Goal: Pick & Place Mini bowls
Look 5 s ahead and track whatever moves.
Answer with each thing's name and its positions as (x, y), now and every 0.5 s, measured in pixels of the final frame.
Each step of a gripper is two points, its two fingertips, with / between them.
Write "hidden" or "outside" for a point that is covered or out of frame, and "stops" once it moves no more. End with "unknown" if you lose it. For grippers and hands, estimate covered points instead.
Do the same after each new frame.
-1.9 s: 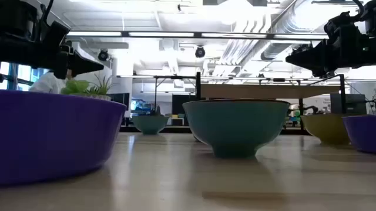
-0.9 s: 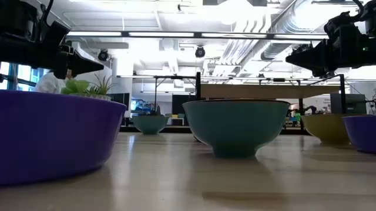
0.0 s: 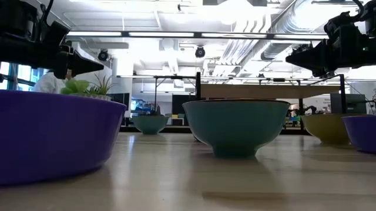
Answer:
robot's right gripper: (287, 60)/(287, 60) (287, 47)/(287, 47) (285, 39)/(285, 39) (271, 47)/(271, 47) (246, 48)/(245, 50) (228, 67)/(226, 69) (232, 104)/(227, 103) (237, 124)/(231, 121) (231, 126)/(230, 125) (229, 113)/(229, 113) (242, 22)/(242, 22)

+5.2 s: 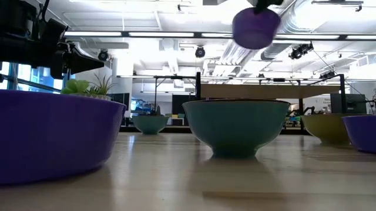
purple plastic bowl: (256, 28) (285, 55) (297, 79) (296, 80) stops
robot's left gripper: (103, 68)/(103, 68) (103, 68)/(103, 68) (103, 68)/(103, 68) (103, 68)/(103, 68) (103, 68)/(103, 68) (102, 61)/(102, 61) (103, 60)/(103, 60) (111, 63)/(111, 63) (121, 61)/(121, 61) (109, 60)/(104, 58) (80, 85)/(68, 83)
robot's right gripper: (256, 15)/(256, 16) (281, 51)/(281, 51) (291, 77)/(291, 77) (287, 77)/(287, 77) (287, 77)/(288, 77) (279, 57)/(279, 58) (259, 51)/(259, 51) (265, 33)/(265, 33) (265, 33)/(265, 33) (265, 36)/(265, 36) (265, 37)/(265, 37)

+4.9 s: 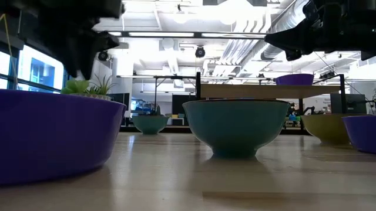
yellow ceramic bowl: hidden hidden hidden hidden hidden hidden (147, 85) (182, 104) (189, 109) (190, 115) (190, 125)
robot's left gripper: (86, 80)/(74, 78) (70, 99)/(52, 99) (61, 109)/(43, 112) (56, 121)/(41, 125) (51, 124)/(49, 124) (78, 84)/(78, 84) (136, 88)/(135, 88) (168, 113)/(167, 113) (176, 112)/(174, 113) (174, 128)/(173, 129) (180, 116)/(172, 119)

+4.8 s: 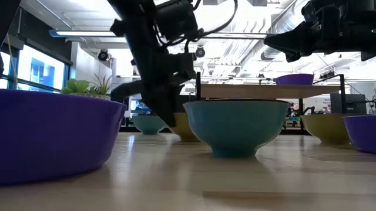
yellow ceramic bowl: (190, 125) (190, 125) (190, 125) (190, 125) (190, 125) (190, 125) (190, 125) (190, 125) (189, 125) (194, 125) (206, 114)
robot's left gripper: (177, 125)/(173, 127) (179, 106)/(173, 108) (181, 81)/(180, 81) (176, 67)/(176, 67) (158, 65)/(158, 65) (153, 66)/(153, 66) (153, 66)/(153, 66) stops
robot's right gripper: (264, 40)/(264, 40) (264, 40)/(264, 40) (264, 38)/(264, 38) (256, 38)/(256, 38) (237, 44)/(237, 44) (227, 75)/(224, 76) (217, 111)/(211, 107) (217, 121)/(211, 117) (212, 122)/(207, 118) (210, 120)/(209, 120) (209, 103)/(209, 102)

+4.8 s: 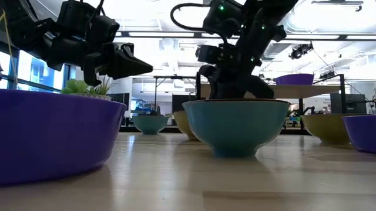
yellow ceramic bowl: (199, 125) (218, 97) (238, 68) (257, 40) (256, 63) (257, 70) (258, 71) (258, 74) (258, 77) stops
robot's right gripper: (207, 116)/(207, 116) (220, 84)/(220, 84) (245, 25)/(244, 26) (258, 29)/(257, 29) (258, 59)/(257, 59) (255, 63)/(255, 62) (256, 64)/(256, 64) (259, 75)/(259, 75) (258, 73)/(258, 73) (257, 65)/(257, 63) (254, 44)/(254, 44)

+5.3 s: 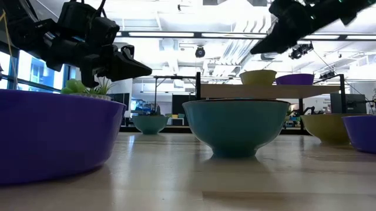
teal ceramic bowl: (236, 126) (236, 126) (236, 126) (236, 126) (235, 126) (232, 122) (225, 82) (215, 19) (218, 50) (216, 67) (217, 72)
robot's right gripper: (250, 52)/(250, 52) (263, 54)/(262, 54) (284, 70)/(272, 74) (300, 93)/(275, 86) (303, 119)/(276, 109) (278, 124)/(268, 120) (253, 112)/(252, 112) (227, 18)/(227, 18) (223, 45)/(223, 45) (223, 63)/(222, 63) (225, 72)/(225, 72)

